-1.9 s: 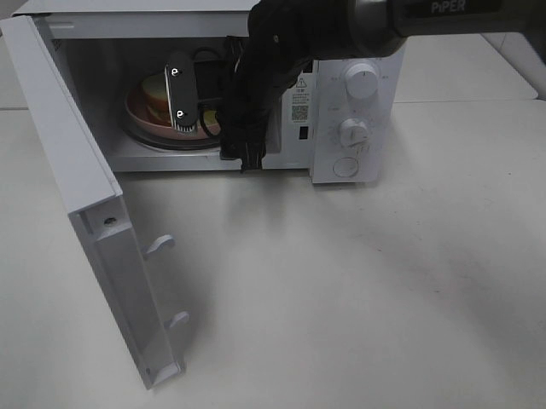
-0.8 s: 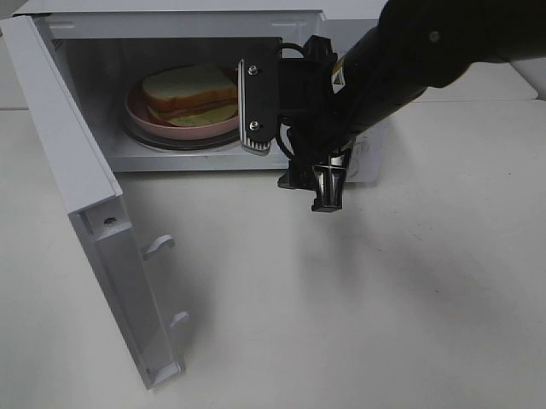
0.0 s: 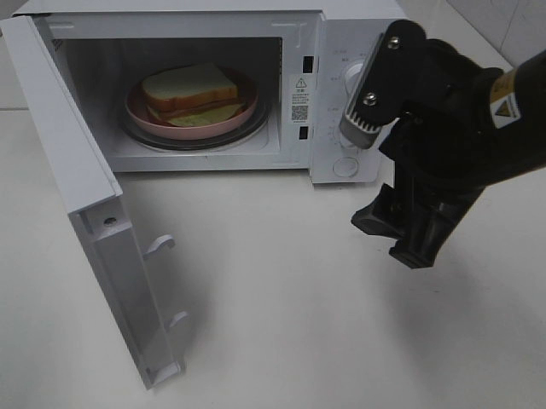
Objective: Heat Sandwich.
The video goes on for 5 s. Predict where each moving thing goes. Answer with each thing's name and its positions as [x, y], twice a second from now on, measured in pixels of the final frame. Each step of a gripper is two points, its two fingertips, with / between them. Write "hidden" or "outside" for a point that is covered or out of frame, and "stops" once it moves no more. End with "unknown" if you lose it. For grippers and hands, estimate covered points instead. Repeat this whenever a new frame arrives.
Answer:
right gripper: [354, 222]/[365, 164] [429, 229]/[467, 203] outside outside outside outside outside outside outside outside outside

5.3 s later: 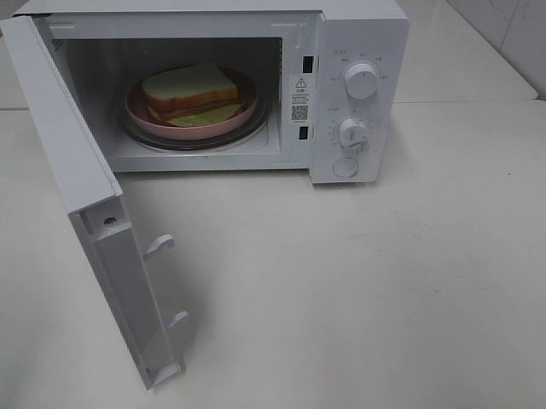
white microwave door: [87, 187] [87, 187] [87, 187] [87, 187] [93, 182] [125, 153] [156, 125] [175, 108] [176, 106] stops
left gripper: outside outside outside outside outside outside outside [186, 97]/[192, 100] [238, 84]/[246, 86] [271, 77]/[279, 79] [286, 75]/[295, 77]

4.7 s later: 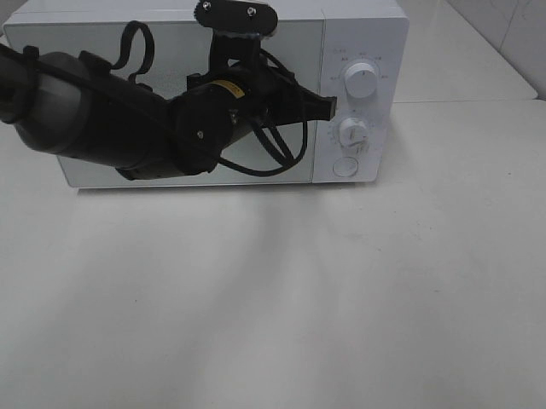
left gripper: [279, 77]/[288, 78] [291, 74]/[299, 76] [291, 74]/[299, 76] [250, 62]/[258, 64] [316, 130]/[322, 136] [227, 225]/[238, 213] outside outside outside outside outside

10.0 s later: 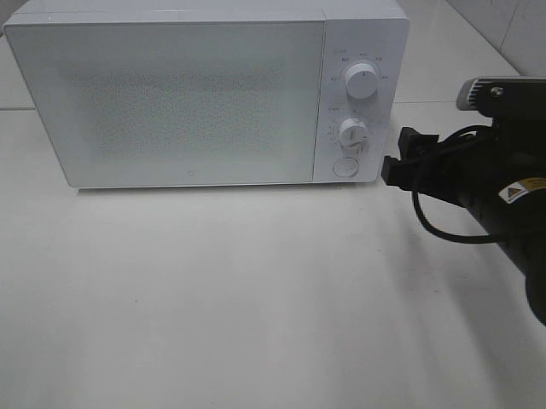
right gripper: [404, 135]/[461, 139] [359, 138]/[417, 140] [330, 136]/[390, 138] [321, 131]/[379, 131] [324, 133]/[378, 131] [337, 132]/[369, 131] [340, 132]/[367, 131] [341, 130]/[366, 133] [343, 127]/[364, 138] [349, 122]/[358, 144] [355, 120]/[352, 146]

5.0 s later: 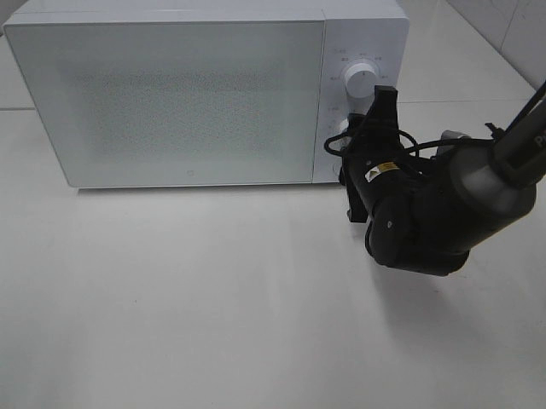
right gripper: [355, 120]/[352, 146] [355, 120]/[352, 146] [355, 120]/[352, 146] [354, 113]/[346, 164] [353, 109]/[343, 175] [355, 112]/[353, 181] [350, 152]/[370, 211] [336, 229]/[350, 226] [363, 295]/[378, 280] [435, 294]/[450, 285] outside

